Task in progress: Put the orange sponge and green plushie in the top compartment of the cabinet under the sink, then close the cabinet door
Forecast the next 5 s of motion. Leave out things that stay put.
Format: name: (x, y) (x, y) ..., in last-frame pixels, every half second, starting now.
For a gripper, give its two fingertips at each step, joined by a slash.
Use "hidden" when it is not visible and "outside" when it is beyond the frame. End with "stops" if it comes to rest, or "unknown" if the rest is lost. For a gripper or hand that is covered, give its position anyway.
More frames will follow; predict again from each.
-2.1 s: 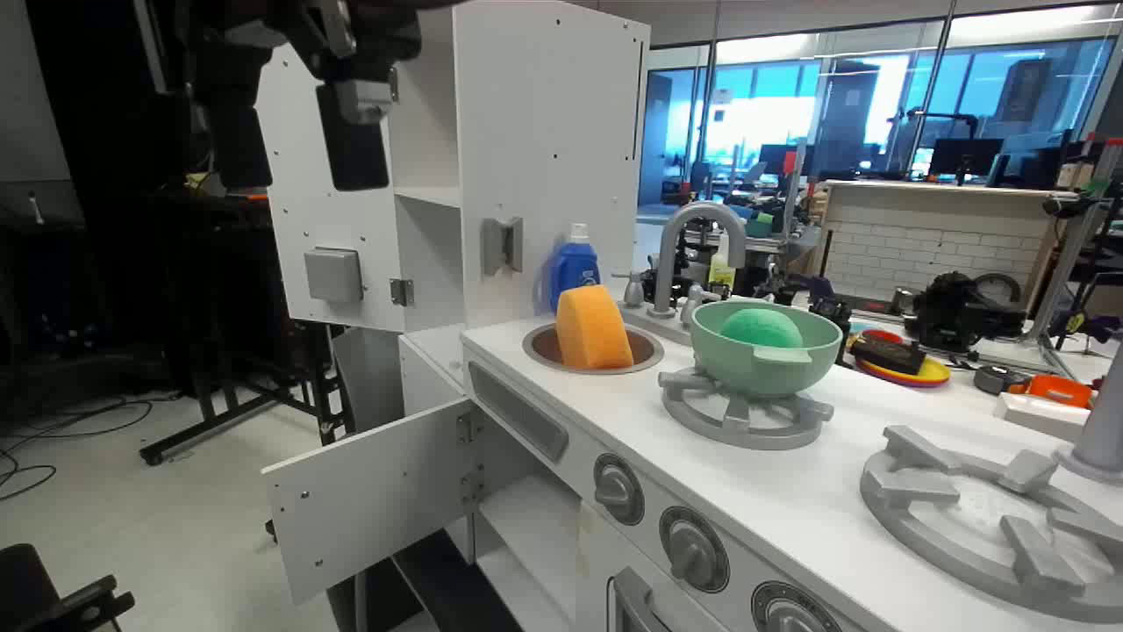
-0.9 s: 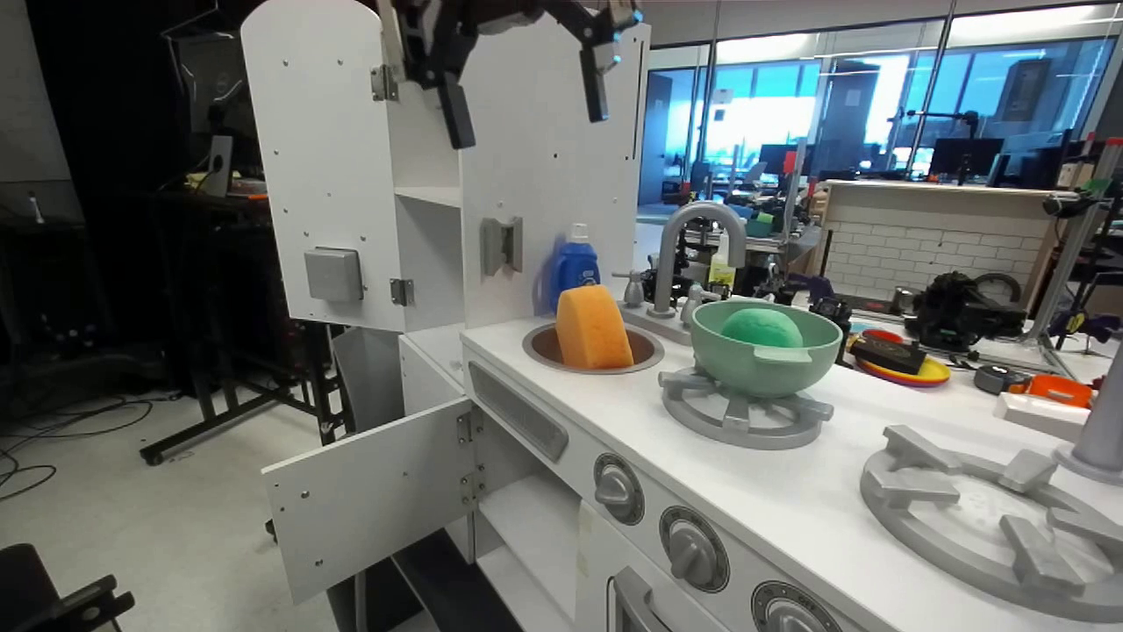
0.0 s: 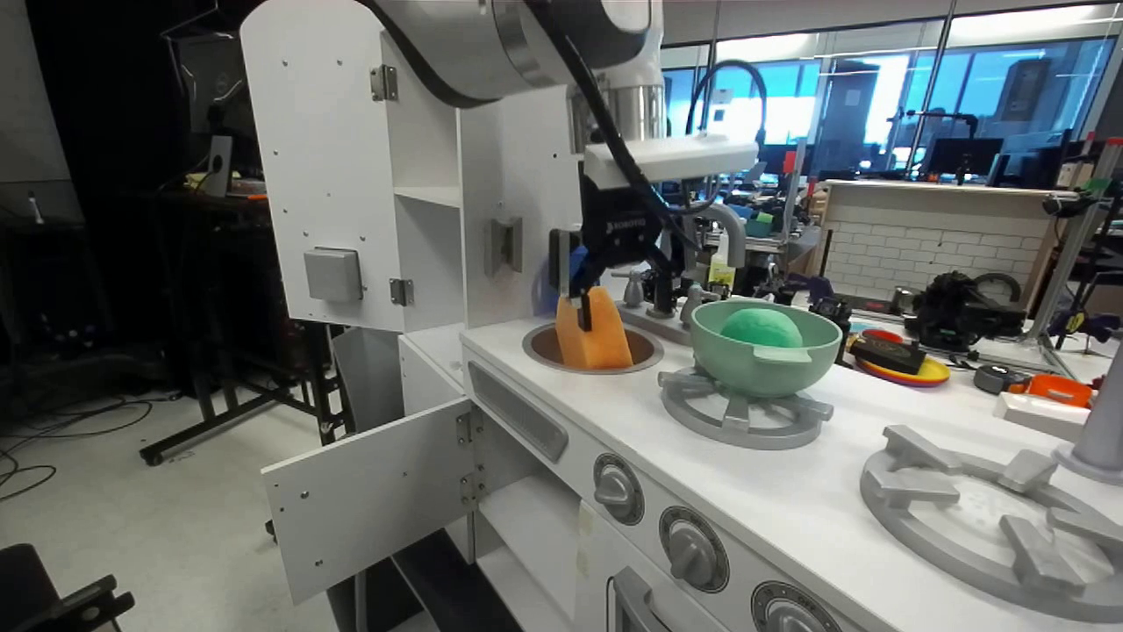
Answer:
orange sponge: (593, 330) (591, 333) (582, 324) (583, 327) (582, 327) (597, 307) (628, 264) (605, 223) (472, 287) (401, 406) (452, 487)
gripper: (661, 310)/(588, 326) (648, 337)/(584, 354) (629, 303)/(564, 316) (608, 305)/(537, 309) (606, 309)/(532, 308) (606, 315)/(567, 313) (618, 284)/(609, 284) (634, 164)/(624, 164) (471, 212)/(458, 212) (398, 385)/(383, 389) (450, 474)/(439, 481)

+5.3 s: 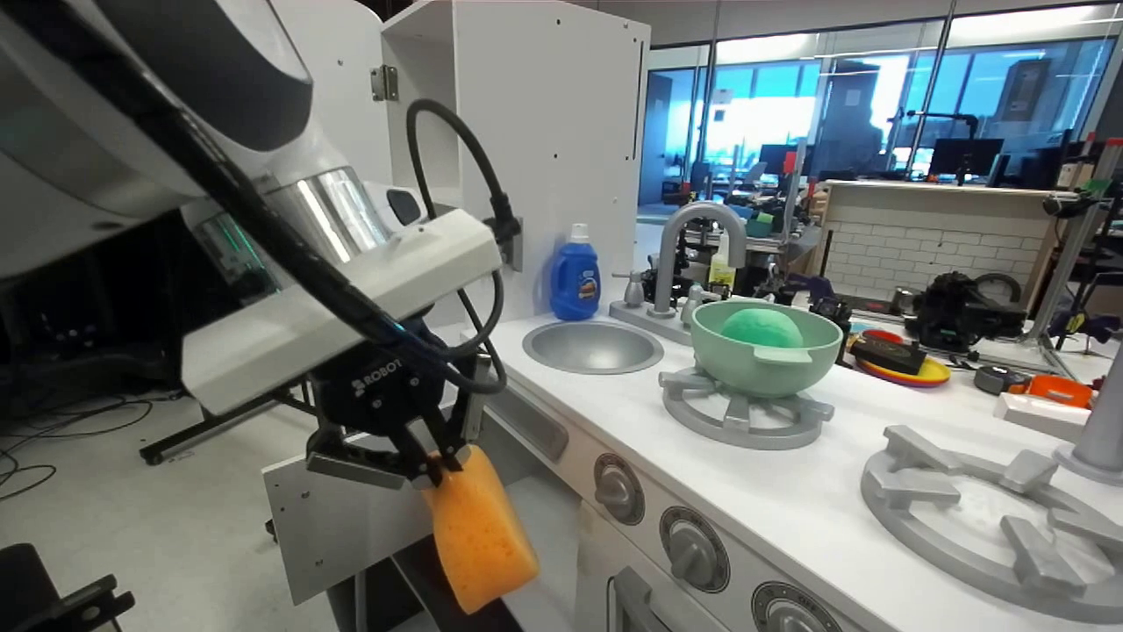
orange sponge: (479, 530) (487, 520) (505, 532) (533, 536) (547, 534) (547, 529) (540, 523) (524, 513) (536, 514) (547, 514) (541, 524)
gripper: (466, 488)/(456, 495) (469, 489)/(461, 494) (484, 510)/(478, 516) (523, 523)/(518, 529) (543, 500)/(540, 506) (551, 493)/(544, 505) (548, 473)/(524, 516) (530, 458)/(497, 509) (546, 457)/(517, 505) (569, 457)/(541, 504) (552, 487)/(520, 541)

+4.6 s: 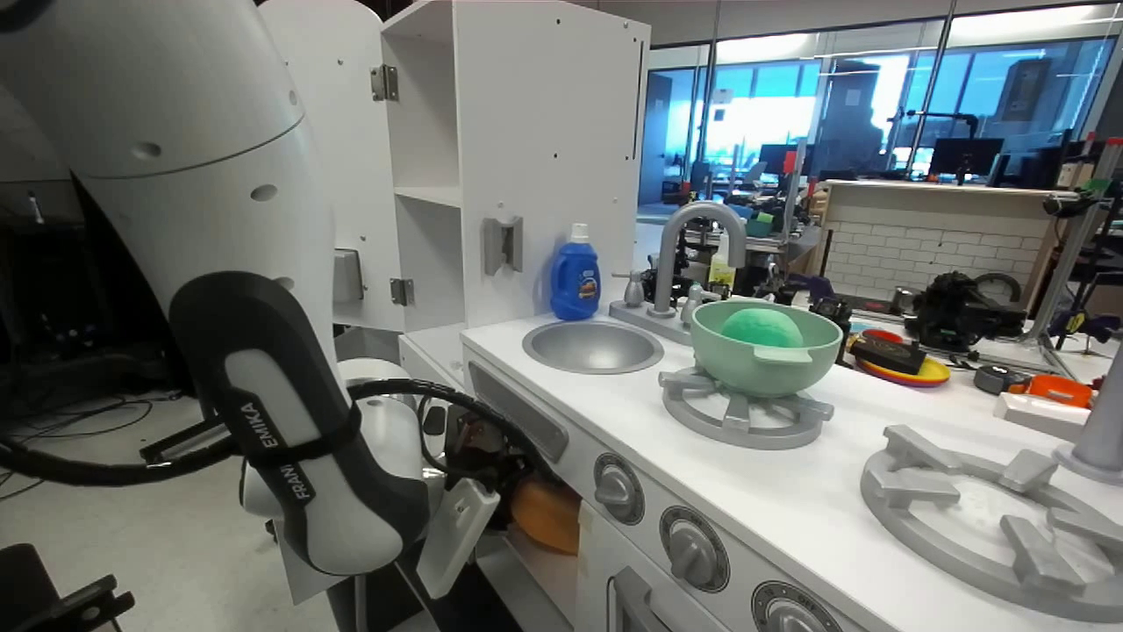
orange sponge: (549, 514) (539, 526) stops
gripper: (567, 459)/(539, 507) (548, 489)/(514, 545) (516, 486)/(476, 548) (486, 423)/(430, 486) (516, 347)/(443, 395) (576, 243)/(496, 267) (718, 138)/(621, 168) (832, 211)/(719, 234) (847, 262)/(731, 278) (828, 299)/(716, 310) (829, 317)/(717, 326)

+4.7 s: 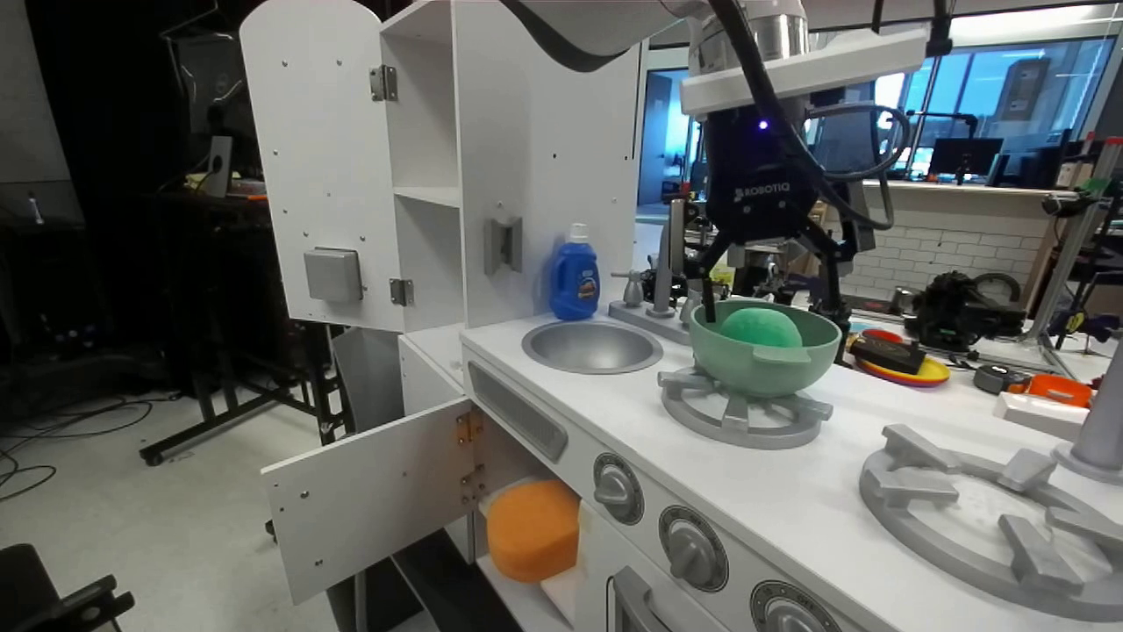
green plushie: (760, 341) (760, 341) (760, 341) (760, 341) (751, 341) (751, 339) (759, 333) (780, 271) (762, 177) (749, 156) (742, 151)
gripper: (824, 311)/(714, 321) (836, 322)/(723, 332) (835, 325)/(723, 335) (817, 309)/(710, 320) (802, 315)/(698, 326) (798, 321)/(699, 332) (771, 340)/(727, 344) (780, 277)/(761, 280) (761, 173)/(745, 177) (718, 161)/(705, 164) (749, 149)/(740, 152)

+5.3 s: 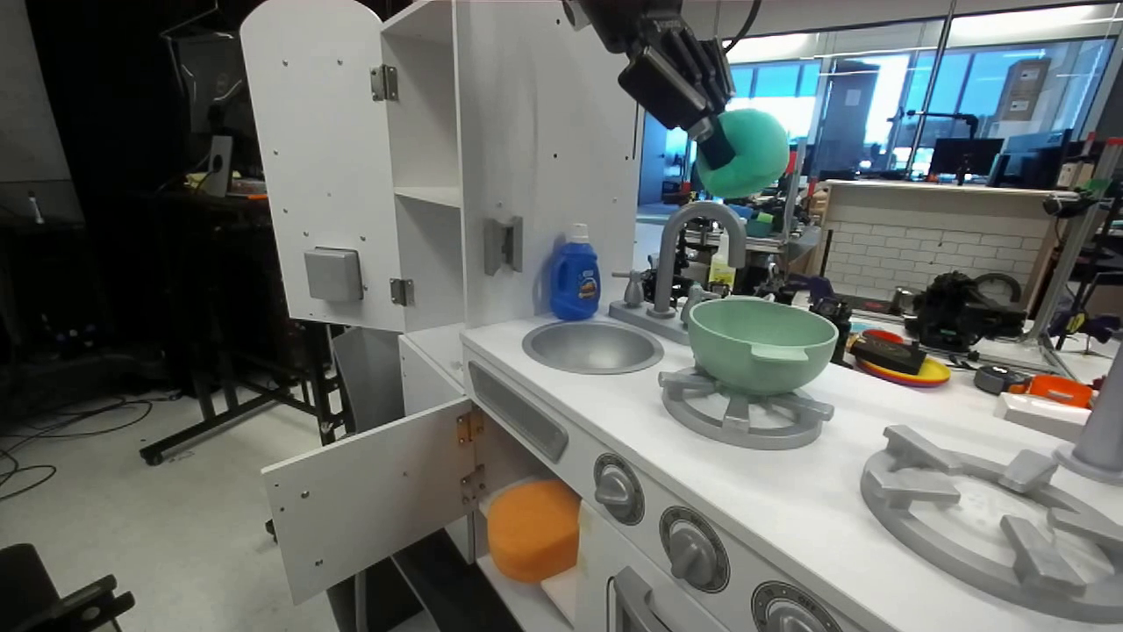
orange sponge: (535, 532) (535, 532) (535, 532) (535, 532) (535, 532) (535, 532) (535, 532) (536, 532) (540, 529) (548, 522) (559, 519)
green plushie: (742, 153) (675, 208) (505, 294) (299, 457) (362, 458) (444, 461) (465, 530) (515, 538) (541, 532) (546, 528) hidden
gripper: (733, 158)/(726, 163) (669, 211)/(659, 216) (499, 285)/(480, 291) (294, 445)/(269, 459) (364, 431)/(345, 447) (439, 439)/(427, 454) (459, 513)/(450, 526) (517, 518)/(509, 531) (534, 513)/(526, 525) (545, 508)/(539, 520) (590, 531)/(585, 543)

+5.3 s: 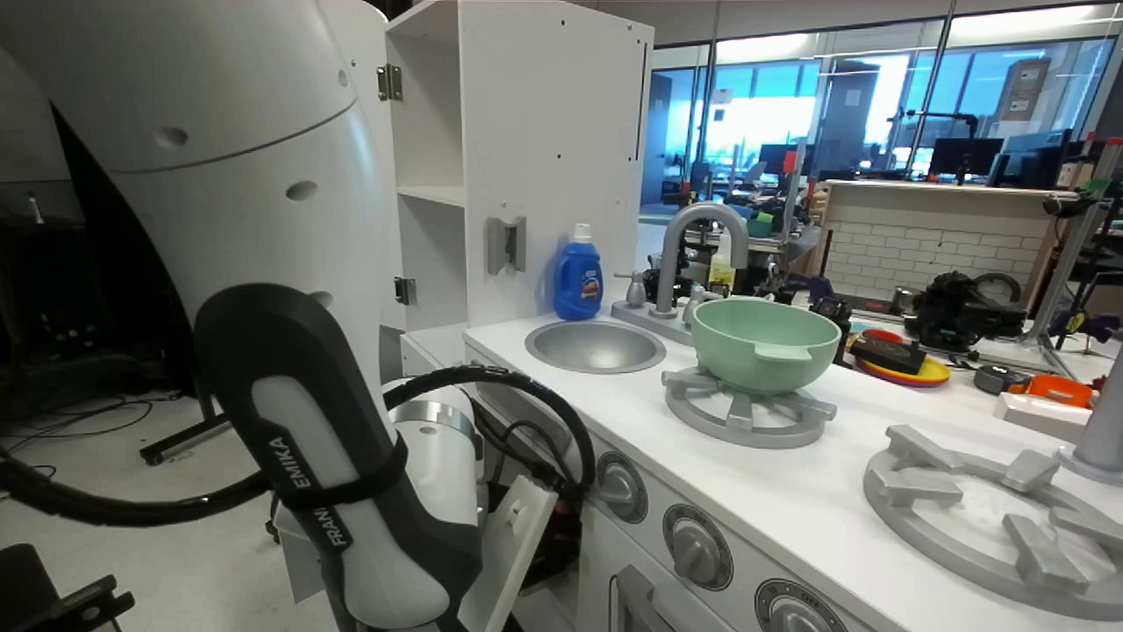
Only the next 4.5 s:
gripper: (599, 535)/(594, 548) (597, 510)/(578, 559) (587, 505)/(558, 573) (555, 511)/(522, 587) (499, 474)/(454, 554) (418, 356)/(357, 423) (303, 321)/(232, 379) (308, 387)/(235, 444) (332, 432)/(261, 486) (352, 455)/(284, 508)

